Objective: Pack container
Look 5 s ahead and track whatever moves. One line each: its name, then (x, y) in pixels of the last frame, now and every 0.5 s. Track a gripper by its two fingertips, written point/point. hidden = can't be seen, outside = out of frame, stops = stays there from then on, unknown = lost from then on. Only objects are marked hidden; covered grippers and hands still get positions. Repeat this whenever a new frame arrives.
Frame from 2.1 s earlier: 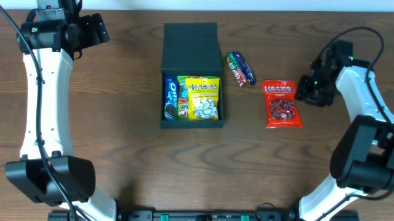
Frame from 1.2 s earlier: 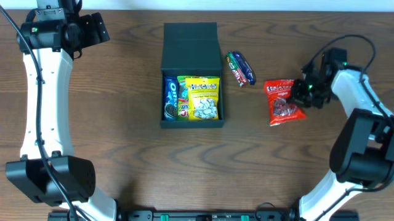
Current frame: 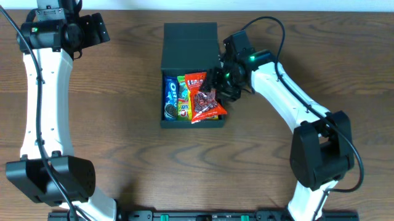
right gripper: (202, 90)/(205, 83) (206, 86)/(207, 70) (206, 101)/(205, 85) (206, 99)/(203, 82) (206, 92)/(201, 74) (204, 84)/(198, 66) (207, 88)/(201, 69) (228, 66)/(225, 46) (247, 57)/(246, 38) (249, 64)/(246, 47) (246, 69)/(242, 52)

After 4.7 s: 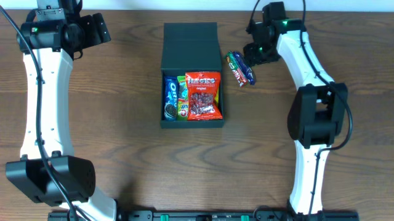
dark blue chocolate bar: (244, 68) (244, 68) (246, 67) (241, 69) (217, 75) (193, 81) (182, 100) (181, 103) stops
right gripper: (247, 66)/(244, 48) (245, 72)/(241, 56) (246, 73)/(241, 60) (241, 74)/(236, 62) (217, 80)/(212, 66) (193, 85)/(188, 70) (176, 89)/(172, 71) (226, 58)/(223, 39) (242, 72)/(239, 53) (241, 79)/(237, 61) (237, 82)/(234, 65)

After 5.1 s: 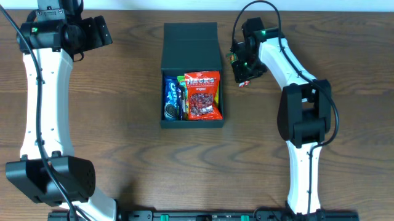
red and green KitKat bar: (238, 69) (240, 61) (208, 67) (181, 90) (178, 101) stops
left gripper: (111, 43)/(102, 17) (111, 43)/(102, 17) (111, 43)/(102, 17) (111, 43)/(102, 17) (114, 37)/(105, 12) (146, 45)/(140, 25) (158, 52)/(155, 38) (158, 55)/(155, 45) (160, 58)/(157, 48) (163, 56)/(161, 48) (164, 47)/(163, 39)
right gripper: (237, 81)/(233, 66) (240, 72)/(235, 56) (209, 78)/(204, 63) (178, 91)/(174, 75) (195, 66)/(192, 45) (241, 37)/(245, 14) (246, 40)/(251, 23) (233, 49)/(237, 42) (226, 56)/(230, 51) (224, 59)/(227, 52) (226, 54)/(228, 45)

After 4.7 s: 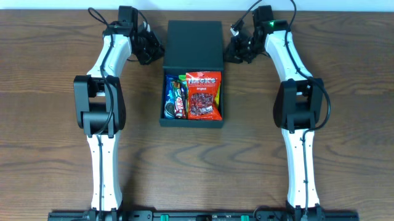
dark green box with hinged lid: (193, 75) (194, 69) (195, 64) (195, 68) (194, 87) (194, 95) stops
left gripper: (164, 54)/(163, 48) (164, 43)/(163, 33) (163, 32)/(162, 18) (162, 29)/(161, 15) (159, 35)/(159, 30) (151, 44)/(149, 38) (150, 67)/(150, 49) (149, 126)/(154, 97) (139, 174)/(143, 144) (152, 169)/(155, 141) (142, 169)/(141, 141)
right gripper: (223, 60)/(226, 52) (228, 50)/(229, 40) (232, 40)/(233, 27) (232, 38)/(233, 25) (227, 45)/(228, 40) (241, 44)/(242, 39) (265, 47)/(266, 39) (279, 94)/(274, 79) (280, 164)/(269, 139) (262, 187)/(250, 166) (260, 187)/(249, 168)

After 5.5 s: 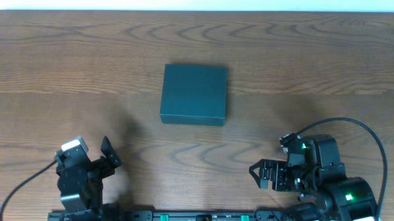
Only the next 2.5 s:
right gripper: (260, 187)/(249, 168) (260, 187)/(249, 168) (260, 187)/(250, 168) (261, 185)/(252, 164) (259, 182)/(249, 153) (258, 184)/(249, 155)

